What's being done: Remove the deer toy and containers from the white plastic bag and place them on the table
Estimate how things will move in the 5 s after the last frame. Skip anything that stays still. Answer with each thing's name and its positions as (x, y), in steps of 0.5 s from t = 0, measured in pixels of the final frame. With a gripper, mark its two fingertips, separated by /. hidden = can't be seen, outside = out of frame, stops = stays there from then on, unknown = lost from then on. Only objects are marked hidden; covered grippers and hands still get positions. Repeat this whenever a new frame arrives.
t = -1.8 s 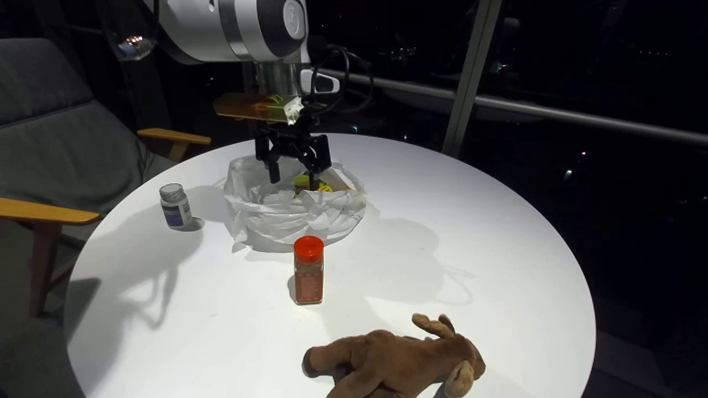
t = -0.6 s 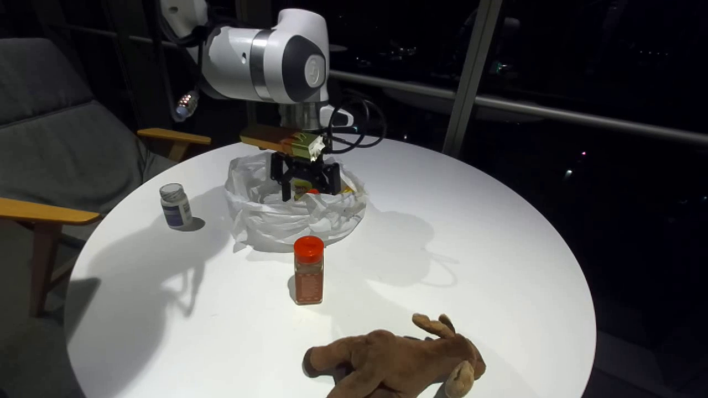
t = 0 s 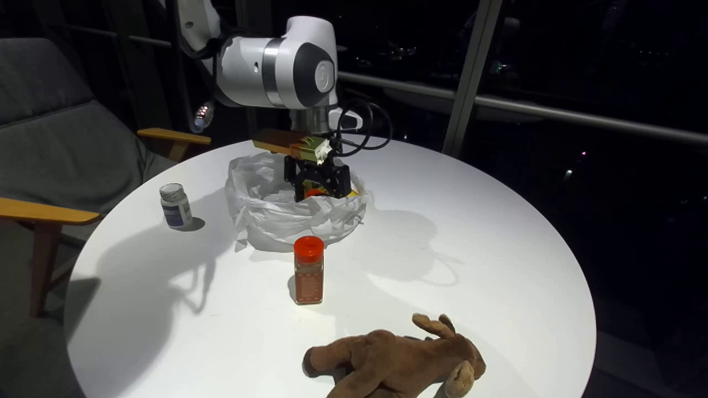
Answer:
purple container: hidden hidden hidden (281, 183) (205, 182) (159, 210) (178, 226) (184, 236) (189, 243) stops
gripper: (334, 212)/(301, 203) (336, 210)/(313, 203) (333, 209)/(316, 204) (303, 184)/(288, 180) (202, 172)/(188, 169) (170, 215)/(160, 210) (190, 228)/(182, 217) (201, 240)/(186, 216) (241, 181)/(220, 164) (283, 160)/(255, 150) (316, 186)/(287, 178)

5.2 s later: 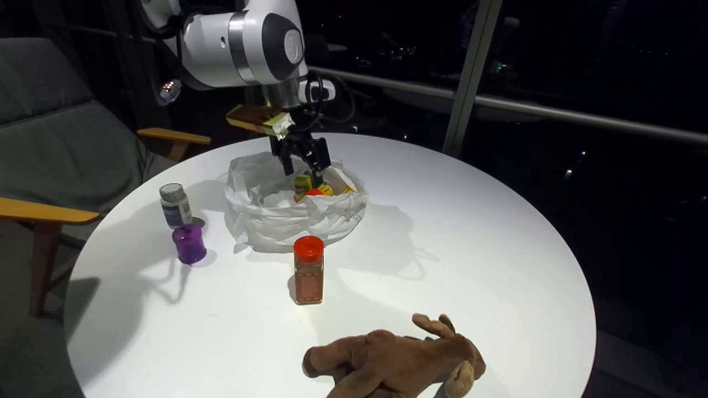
lime tub with pink lid: (302, 188) (302, 188) (301, 188) (300, 188) (294, 173) (271, 160) (233, 179) (199, 246) (195, 318) (195, 323) (195, 327)
gripper: (318, 185)/(291, 175) (318, 183)/(292, 173) (315, 186)/(292, 177) (311, 188)/(299, 184) (308, 178)/(297, 174) (280, 152)/(271, 149) (241, 176)/(238, 172) (206, 247)/(208, 235) (203, 316)/(202, 295) (202, 302)/(191, 265) (183, 236)/(166, 210)

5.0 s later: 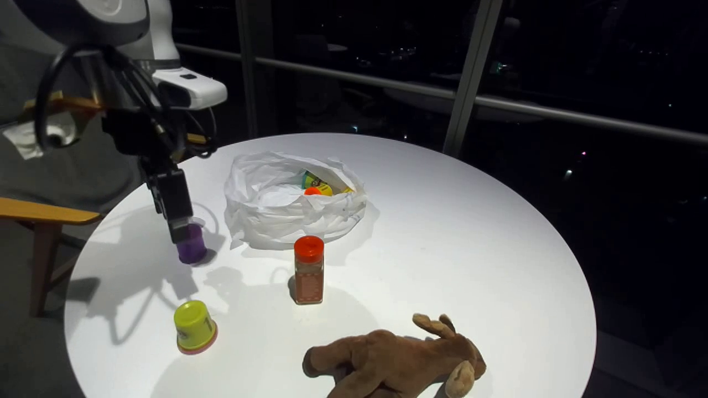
yellow tub with orange lid: (317, 193) (317, 193) (317, 193) (317, 193) (317, 193) (318, 193) (311, 190) (291, 184) (271, 178) (240, 211) (205, 259)
gripper: (183, 236)/(166, 210) (242, 181)/(216, 168) (297, 173)/(261, 168) (324, 188)/(289, 182) (328, 193)/(295, 187) (331, 201)/(308, 196) (331, 196)/(317, 193) (310, 176)/(297, 173) (285, 176)/(274, 173) (242, 205)/(233, 201) (190, 272)/(184, 259)

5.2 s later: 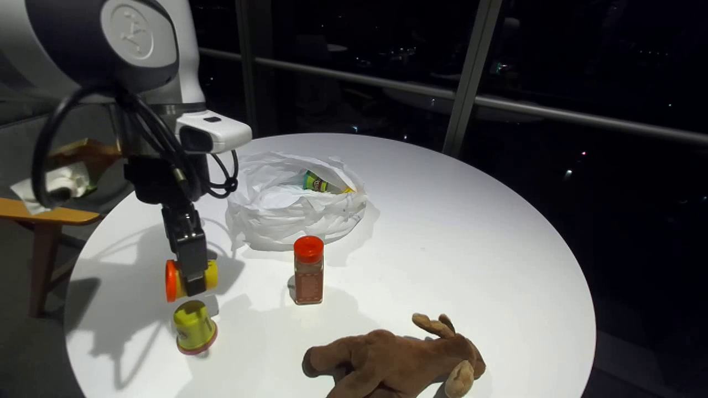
yellow tub with yellow lid: (345, 196) (345, 196) (345, 196) (345, 196) (345, 196) (345, 196) (345, 196) (345, 196) (344, 199) (340, 191) (327, 186)
gripper: (197, 290)/(190, 274) (215, 271)/(205, 257) (199, 283)/(188, 270) (214, 279)/(191, 258) (262, 187)/(231, 172) (300, 159)/(269, 147) (331, 192)/(303, 179) (348, 201)/(323, 187) (354, 206)/(337, 197) (352, 194)/(337, 187) (340, 191)/(330, 186)

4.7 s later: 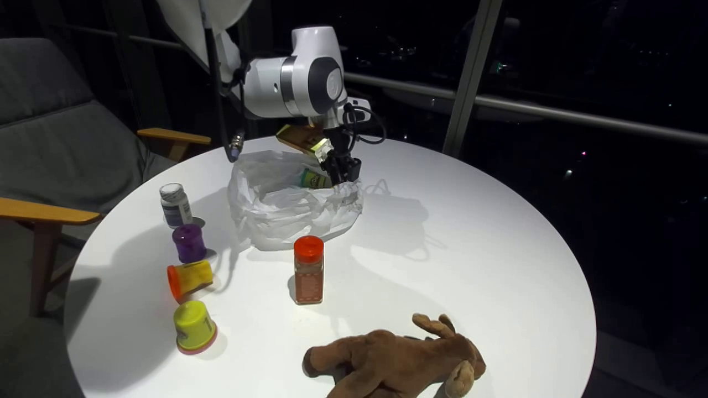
yellow tub with yellow lid: (338, 189) (322, 185) (309, 174) (330, 189) (370, 208) (365, 238) (367, 255) (370, 271) stops
gripper: (348, 193)/(337, 187) (334, 189)/(324, 184) (305, 173)/(295, 168) (332, 187)/(326, 182) (373, 212)/(367, 203) (368, 242)/(362, 231) (367, 266)/(362, 255) (375, 259)/(366, 242) (329, 161)/(318, 147) (290, 167)/(282, 151) (298, 190)/(291, 172)

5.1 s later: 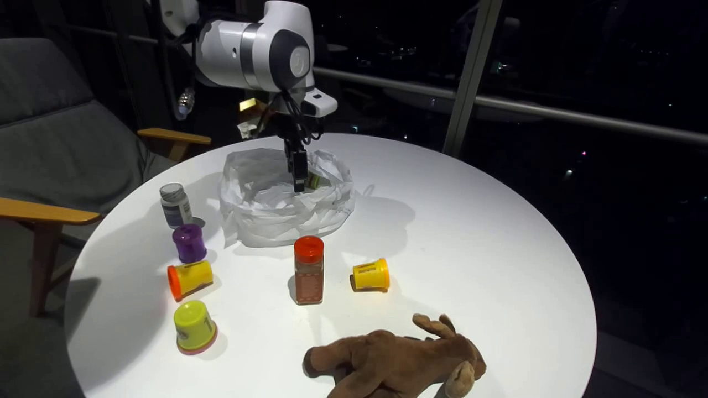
green tub with teal lid: (306, 178) (307, 178) (308, 177) (308, 177) (307, 178) (305, 178) (303, 179) (305, 177) (306, 175) (286, 162) (264, 150)
gripper: (300, 191)/(293, 173) (308, 193)/(301, 176) (314, 188)/(307, 171) (315, 187)/(308, 170) (318, 187)/(311, 170) (313, 190)/(308, 172) (306, 189)/(302, 176) (304, 184)/(302, 176) (308, 182)/(306, 174) (302, 162)/(300, 156) (266, 155)/(267, 149)

